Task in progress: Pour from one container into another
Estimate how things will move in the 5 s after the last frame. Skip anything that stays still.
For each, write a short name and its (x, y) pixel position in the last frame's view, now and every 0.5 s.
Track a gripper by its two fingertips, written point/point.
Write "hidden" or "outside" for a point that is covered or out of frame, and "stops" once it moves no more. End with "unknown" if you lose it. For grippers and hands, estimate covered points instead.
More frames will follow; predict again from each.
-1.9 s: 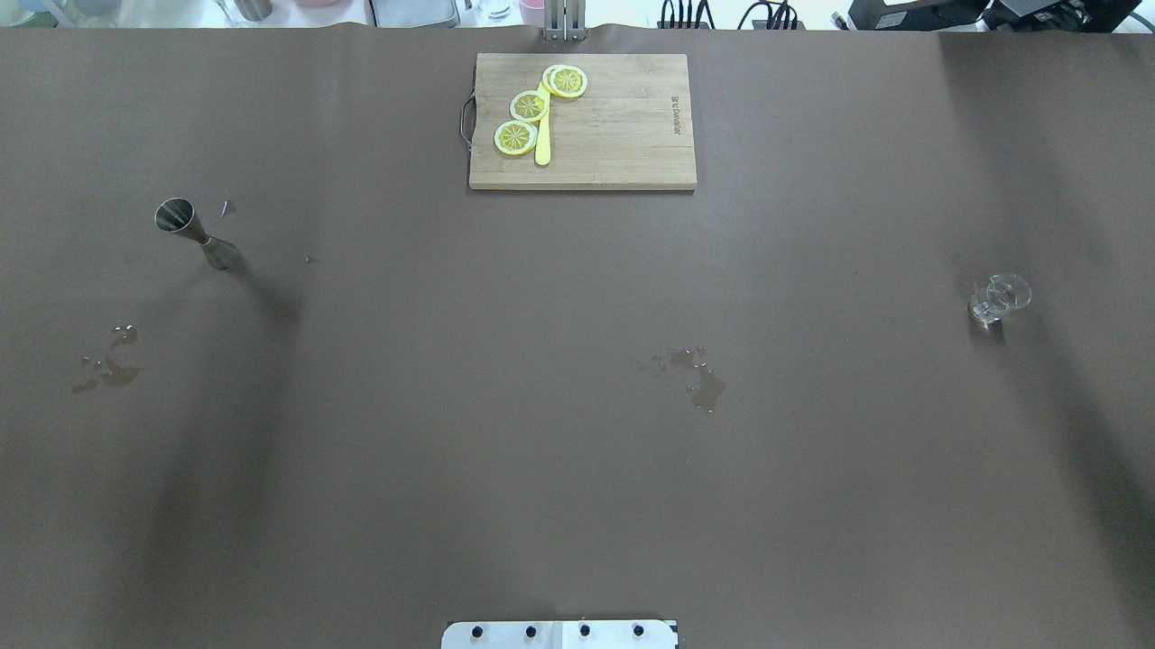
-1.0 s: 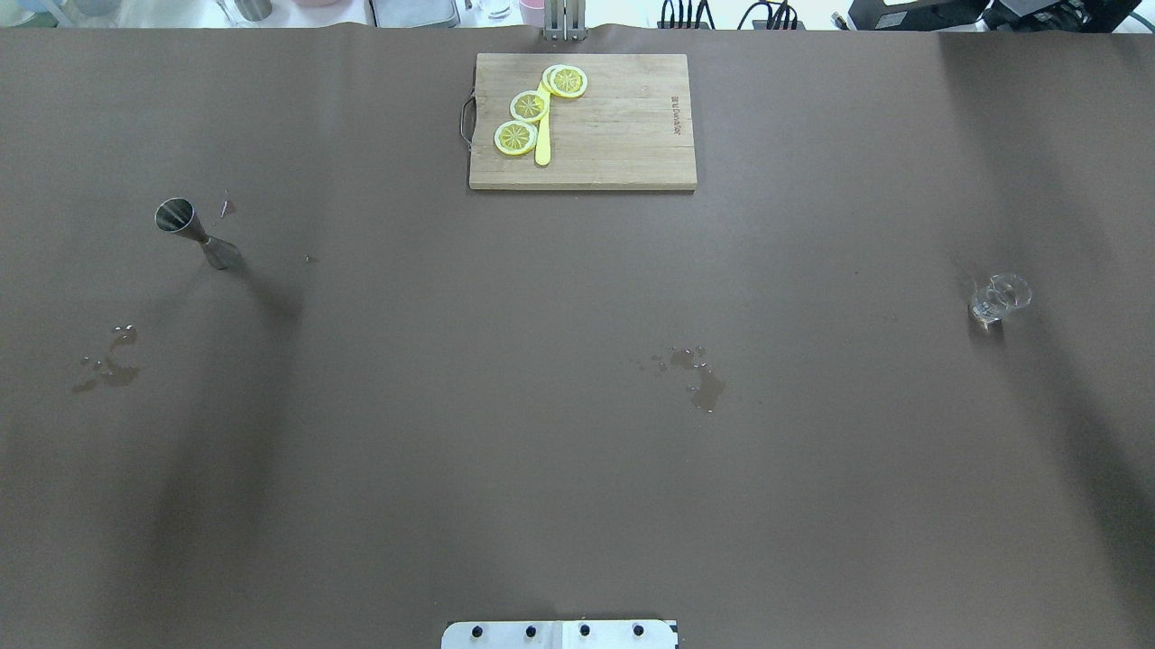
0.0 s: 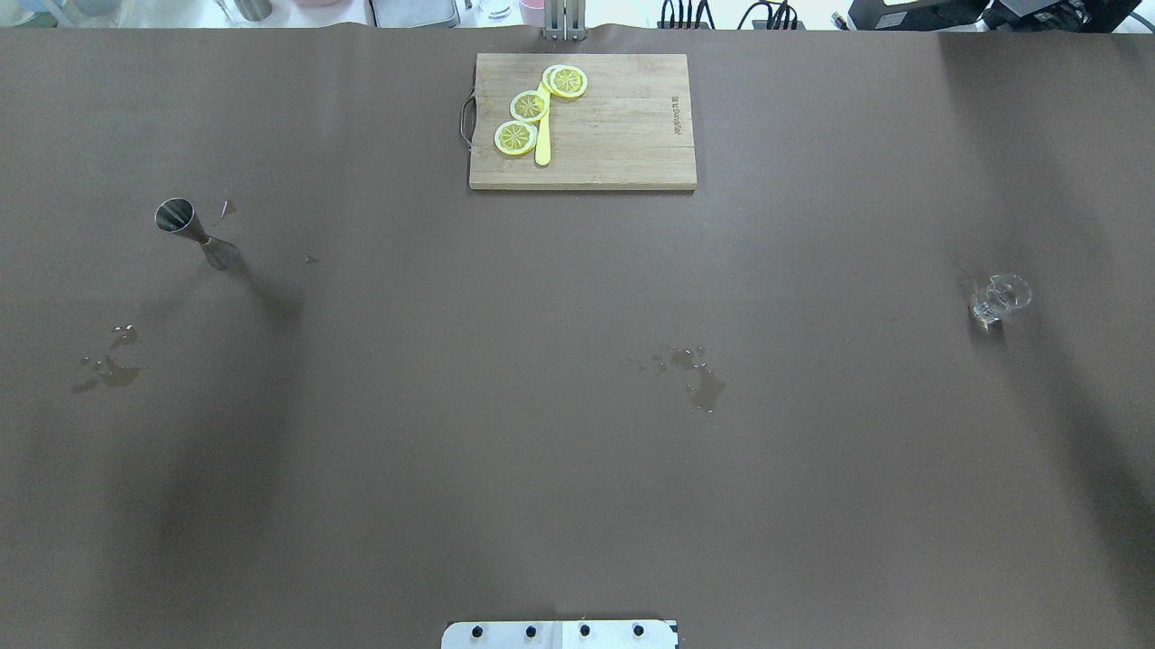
robot's left gripper: outside outside outside outside outside outside outside/(50, 114) outside/(82, 119) (31, 149)/(115, 134) (61, 169)/(143, 152) (98, 207)/(176, 189)

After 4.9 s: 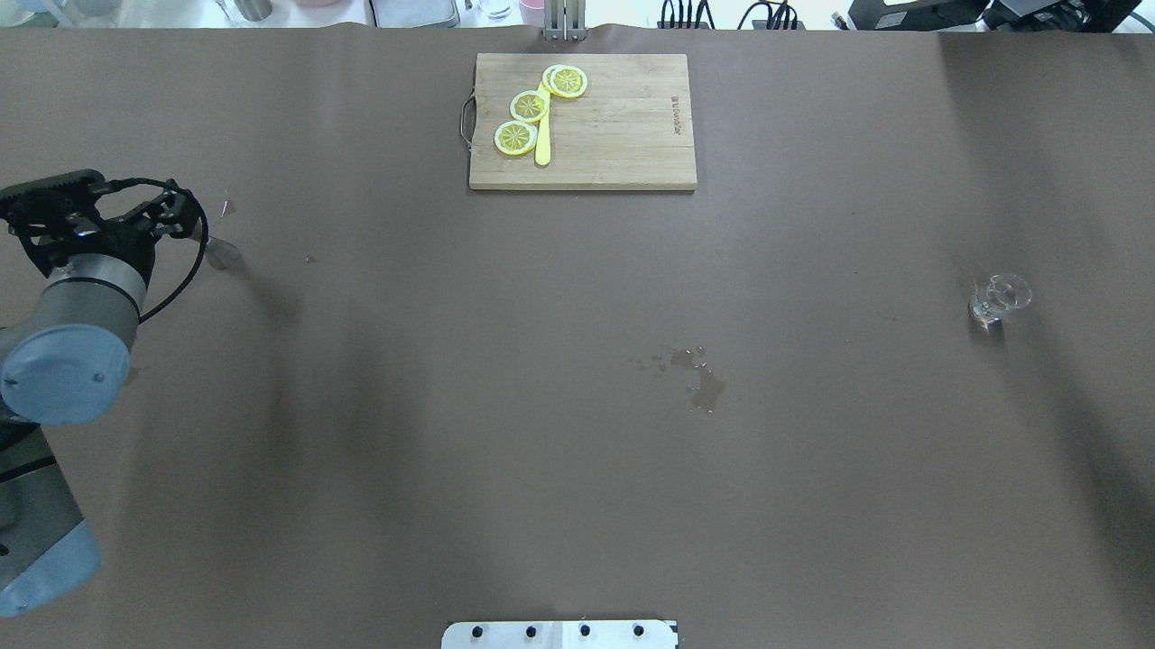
robot's left gripper: (94, 202)/(172, 184) (127, 222)/(201, 205) (149, 221)/(219, 203) (156, 232)/(223, 212) (161, 239)/(224, 218) (169, 239)/(223, 221) (176, 244)/(228, 226) (180, 242)/(224, 227) (182, 240)/(222, 227) stops
robot's right gripper: outside outside outside (1146, 280)/outside (1076, 319)/(1131, 293) (1068, 348)/(1112, 307) (1051, 352)/(1087, 306) (1034, 351)/(1063, 305) (1019, 342)/(1044, 294) (1016, 337)/(1042, 290) (993, 315)/(1022, 273)

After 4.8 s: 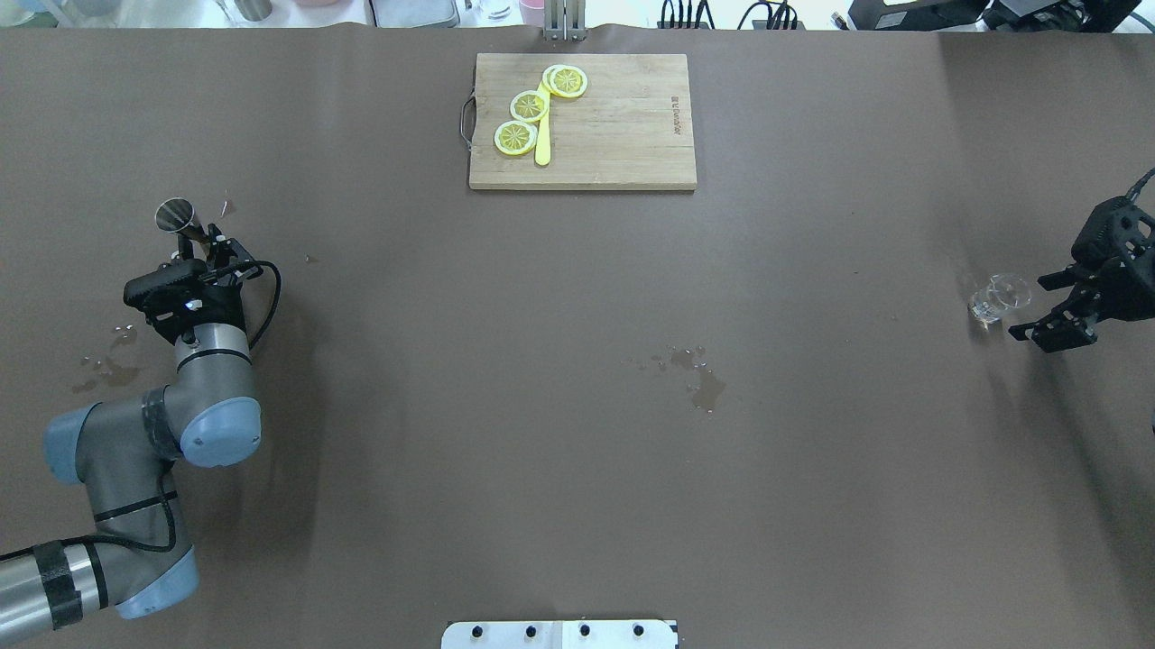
steel jigger: (199, 234) (199, 234) (199, 234) (199, 234) (196, 234) (193, 233) (191, 225) (184, 213) (200, 211) (246, 217) (291, 223)
robot's left gripper: (188, 236)/(214, 227) (188, 236)/(214, 227) (190, 235)/(214, 227) (192, 234)/(215, 226) (189, 232)/(212, 223) (189, 229)/(206, 223) (191, 225)/(205, 220) (185, 211)/(200, 205) (209, 213)/(225, 208) (235, 209)/(253, 208) (288, 222)/(306, 227)
robot's right gripper: (1003, 323)/(1031, 279) (983, 307)/(1011, 265) (973, 302)/(1003, 263) (964, 291)/(1000, 256) (960, 281)/(1001, 250) (952, 281)/(997, 254) (962, 288)/(1011, 263) (958, 298)/(1009, 274) (958, 303)/(1004, 281) (962, 303)/(995, 287) (968, 305)/(994, 292)

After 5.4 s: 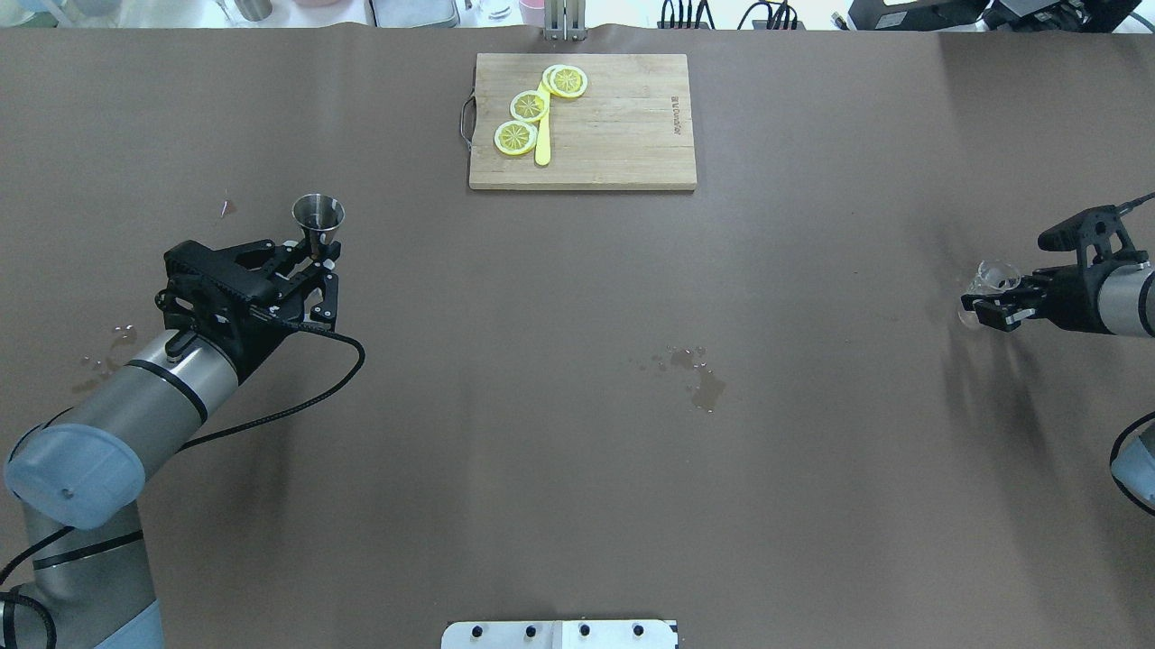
steel jigger: (323, 227) (386, 223) (450, 219) (508, 223) (566, 230) (614, 242) (635, 258) (644, 266) stops
small clear glass cup: (989, 292) (949, 271) (908, 249) (840, 240) (765, 233) (717, 238) (722, 260) (720, 275) (711, 279) (699, 272) (687, 264)
robot's left gripper: (321, 235)/(337, 244) (367, 256)/(379, 270) (434, 238)/(440, 253) (500, 216)/(503, 232) (561, 222)/(562, 237) (607, 254)/(608, 270) (631, 268)/(632, 283) (637, 275)/(638, 291) stops
robot's right gripper: (965, 301)/(990, 287) (952, 301)/(975, 279) (891, 286)/(909, 260) (788, 212)/(802, 184) (714, 241)/(729, 211) (702, 275)/(717, 244) (712, 302)/(728, 271) (716, 318)/(729, 285) (714, 319)/(724, 285) (701, 307)/(711, 274) (689, 298)/(699, 266)

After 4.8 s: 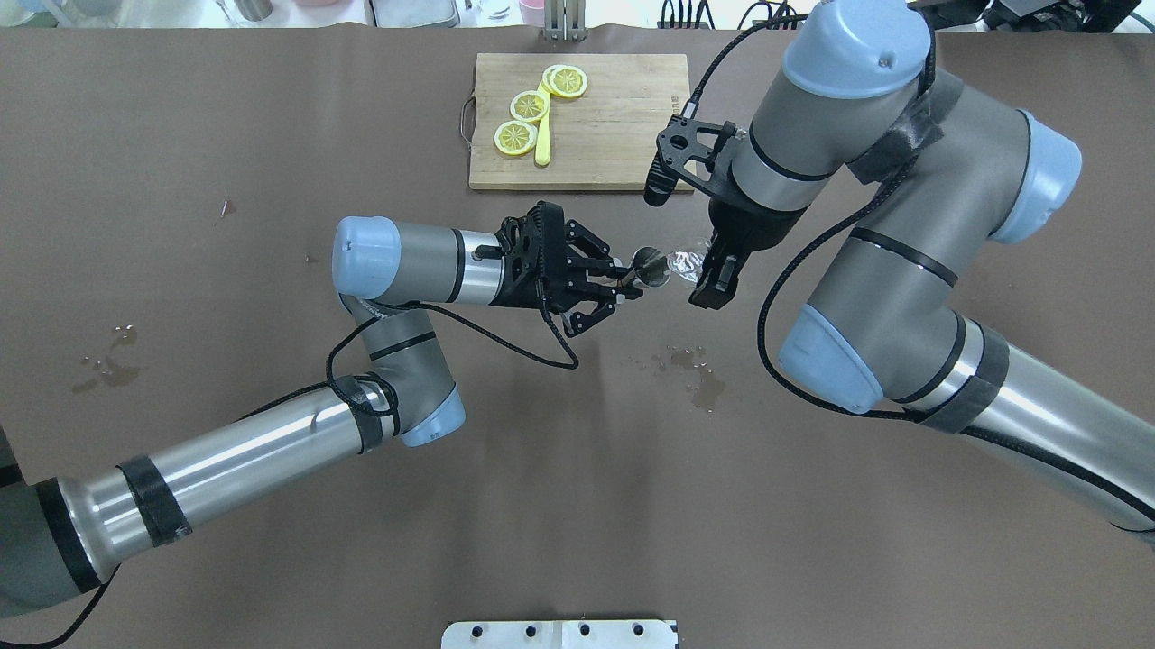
steel jigger: (646, 269) (646, 269) (646, 269) (646, 269) (647, 269) (647, 269) (648, 269) (649, 267) (651, 257) (614, 242) (565, 226)
small clear glass cup: (691, 265) (679, 264) (674, 263) (672, 263) (672, 262) (674, 261) (679, 248) (722, 222) (801, 219) (861, 235) (913, 257)
robot's left gripper: (641, 279)/(642, 294) (640, 279)/(641, 295) (640, 279)/(642, 295) (642, 279)/(643, 294) (643, 279)/(644, 295) (643, 279)/(644, 295) (643, 279)/(644, 294) (645, 277)/(646, 293) (649, 268)/(650, 285) (637, 242)/(640, 258) (579, 228)/(585, 244)
robot's right gripper: (695, 302)/(705, 269) (686, 296)/(695, 263) (686, 298)/(695, 265) (689, 299)/(697, 266) (691, 299)/(697, 266) (693, 295)/(699, 262) (695, 283)/(700, 249) (727, 264)/(733, 230) (798, 249)/(807, 216) (858, 269)/(871, 239) (906, 286)/(920, 257)

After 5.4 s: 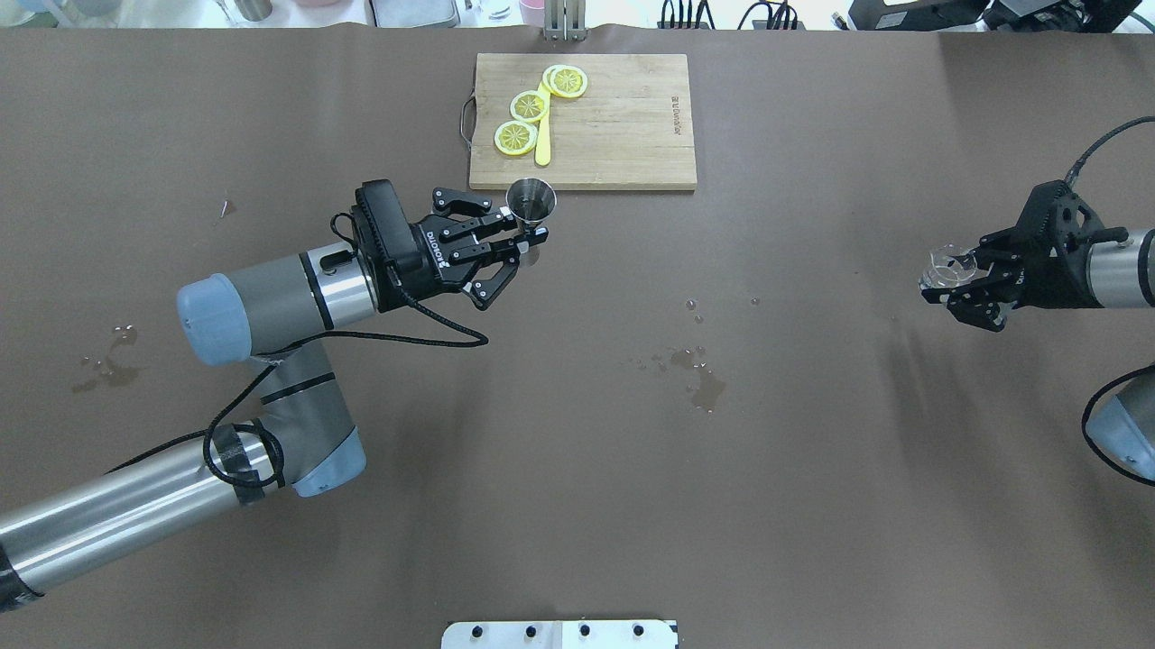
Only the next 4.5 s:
steel jigger: (531, 215) (509, 203) (488, 192) (438, 183) (381, 175) (324, 168) (288, 171) (258, 178) (228, 182) (199, 182)
small clear glass cup: (949, 272) (967, 289) (985, 305) (989, 311) (989, 314) (989, 317) (993, 320) (998, 324) (1005, 326) (1015, 323)
robot's left gripper: (542, 216)/(549, 232) (515, 192)/(524, 207) (496, 187)/(505, 200) (458, 157)/(470, 169) (373, 167)/(389, 176) (311, 156)/(329, 161) (287, 158)/(306, 160) (257, 177)/(274, 177) (230, 180)/(246, 179) (195, 178)/(211, 175)
robot's right gripper: (925, 295)/(940, 267) (951, 314)/(965, 286) (967, 327)/(980, 299) (969, 329)/(982, 302) (967, 328)/(979, 301) (969, 331)/(982, 304) (974, 336)/(987, 309) (975, 337)/(987, 310) (981, 341)/(993, 314) (987, 356)/(1010, 305)

